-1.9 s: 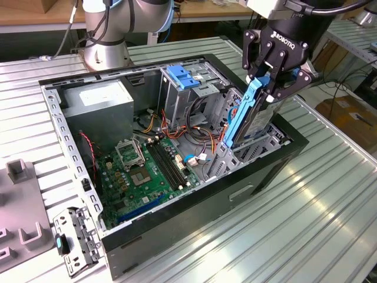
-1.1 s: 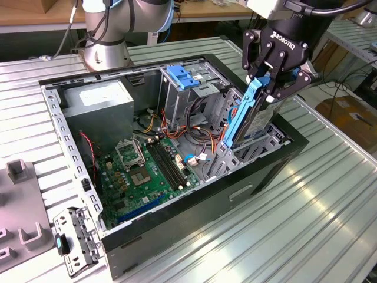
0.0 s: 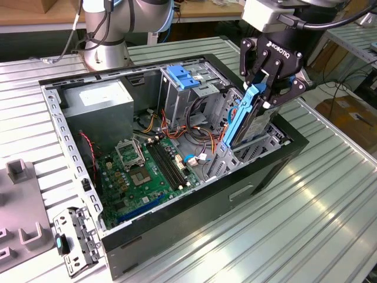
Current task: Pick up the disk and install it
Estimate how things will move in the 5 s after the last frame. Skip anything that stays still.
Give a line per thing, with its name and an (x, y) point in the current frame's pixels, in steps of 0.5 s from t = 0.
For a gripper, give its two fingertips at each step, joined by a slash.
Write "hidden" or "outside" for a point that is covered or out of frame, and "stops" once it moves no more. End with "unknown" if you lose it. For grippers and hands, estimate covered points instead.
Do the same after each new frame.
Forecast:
hard disk in blue caddy: (255, 112) (254, 114) (247, 128) (236, 152) stops
gripper: (249, 102)/(259, 112) (248, 105)/(258, 115) (247, 107)/(257, 116) (246, 106)/(258, 118) (243, 108)/(258, 123) (245, 118)/(250, 123) (243, 128)/(243, 129) stops

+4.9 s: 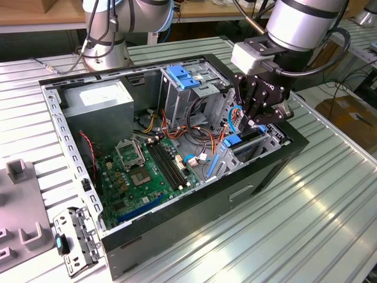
gripper: (245, 127)/(246, 128) (246, 127)/(246, 127) (247, 125)/(247, 125) (248, 123)/(248, 123) (249, 122)/(250, 122) (249, 122)/(250, 122) (249, 122)/(250, 122) (250, 122)/(250, 122) (250, 122)/(250, 122) (252, 121)/(252, 121) (255, 120)/(256, 120)

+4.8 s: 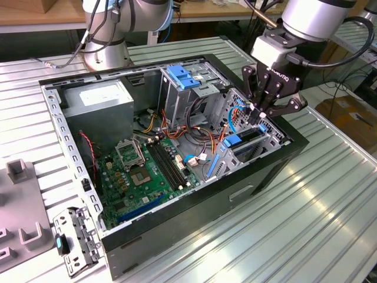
gripper: (254, 120)/(255, 120) (255, 120)/(256, 120) (256, 118)/(256, 119) (258, 117)/(258, 117) (261, 116)/(261, 116) (264, 115)/(264, 115) (264, 115)/(264, 115) (265, 114)/(265, 115) (266, 114)/(266, 114) (269, 113)/(269, 113) (271, 112)/(271, 112)

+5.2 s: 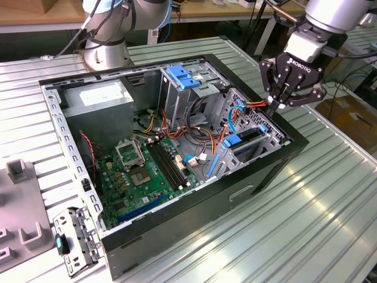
gripper: (272, 111)/(272, 111) (274, 110)/(274, 110) (276, 109)/(276, 109) (277, 108)/(277, 108) (279, 108)/(279, 108) (281, 106)/(281, 106) (283, 104)/(283, 104) (282, 104)/(282, 104) (276, 105)/(276, 105) stops

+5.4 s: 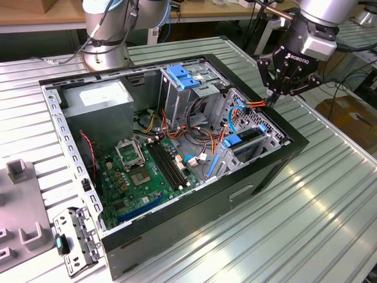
gripper: (270, 102)/(270, 102) (269, 101)/(269, 101) (268, 100)/(269, 100) (267, 99)/(270, 100) (265, 98)/(271, 100) (265, 98)/(272, 100) (263, 99)/(272, 101) (264, 100)/(270, 102) (267, 98)/(270, 99) (266, 98)/(269, 99) (263, 100)/(267, 100)

